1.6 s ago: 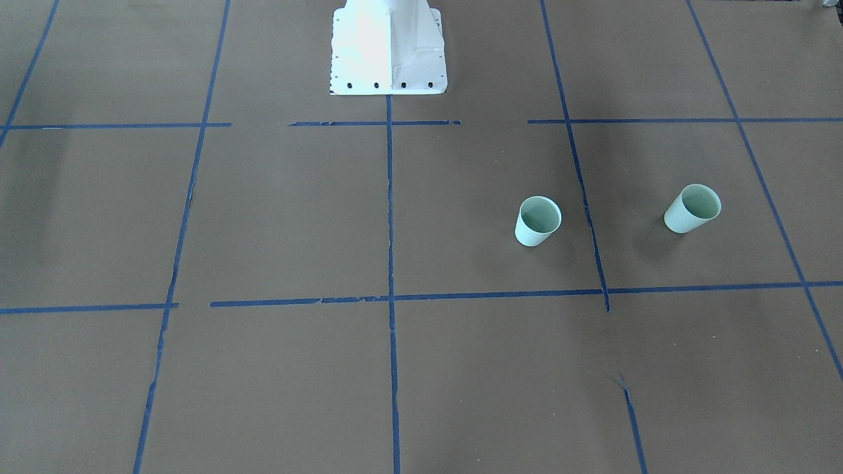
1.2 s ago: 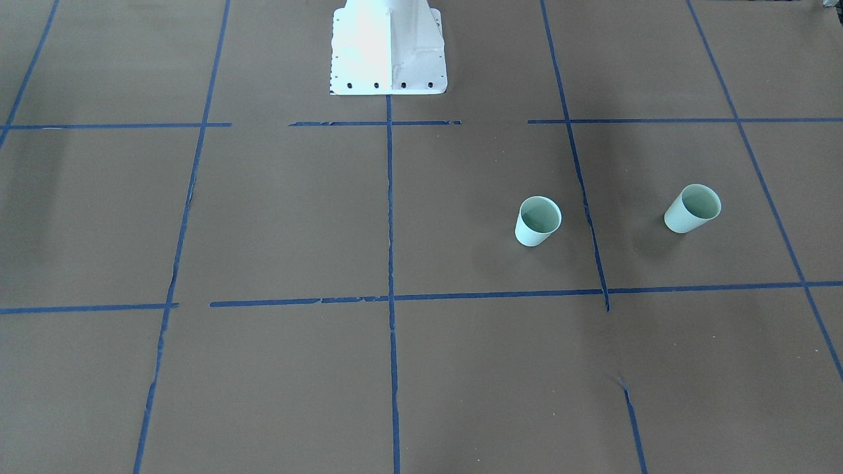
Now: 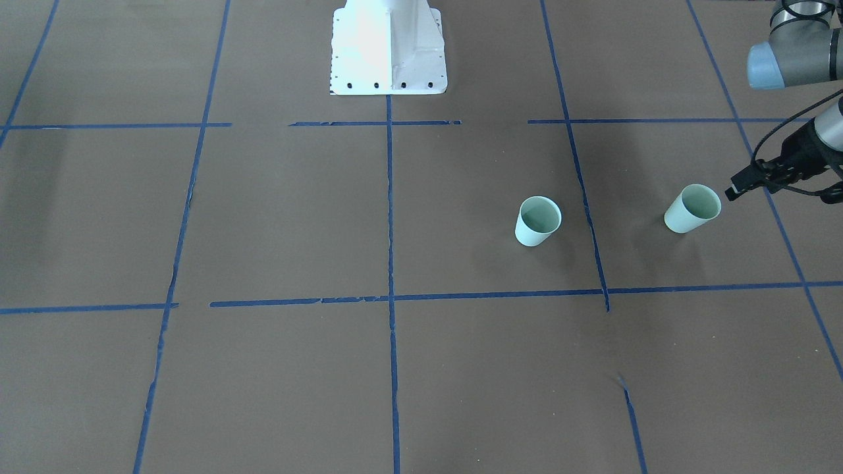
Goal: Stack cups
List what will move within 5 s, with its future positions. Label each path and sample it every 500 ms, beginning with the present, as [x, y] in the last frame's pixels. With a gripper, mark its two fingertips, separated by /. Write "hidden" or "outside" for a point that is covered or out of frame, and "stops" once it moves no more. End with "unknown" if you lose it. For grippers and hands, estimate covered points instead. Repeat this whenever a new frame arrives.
mint green cup: [692, 208] [692, 208] [692, 208] [689, 207] [663, 201] [612, 190] [582, 191] [566, 199] [549, 208] [542, 213] [540, 217]
robot's left gripper: [769, 190]/[730, 196] [746, 190]/[707, 196] [739, 195]/[701, 199] [720, 200]/[706, 202] [699, 191]/[698, 191] [654, 178]/[653, 178] [576, 177]/[575, 178] [568, 180]/[567, 180] [569, 184]/[568, 185] [575, 179]/[560, 188] [619, 178]/[578, 192]

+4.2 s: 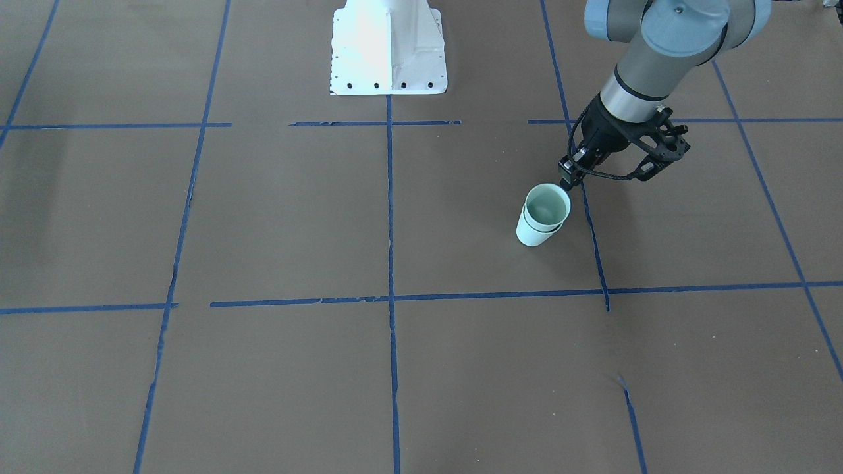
robot's left gripper: [569, 183]/[567, 185] [581, 174]/[556, 189] [671, 184]/[625, 193] outside/[800, 170] outside outside outside outside outside stops

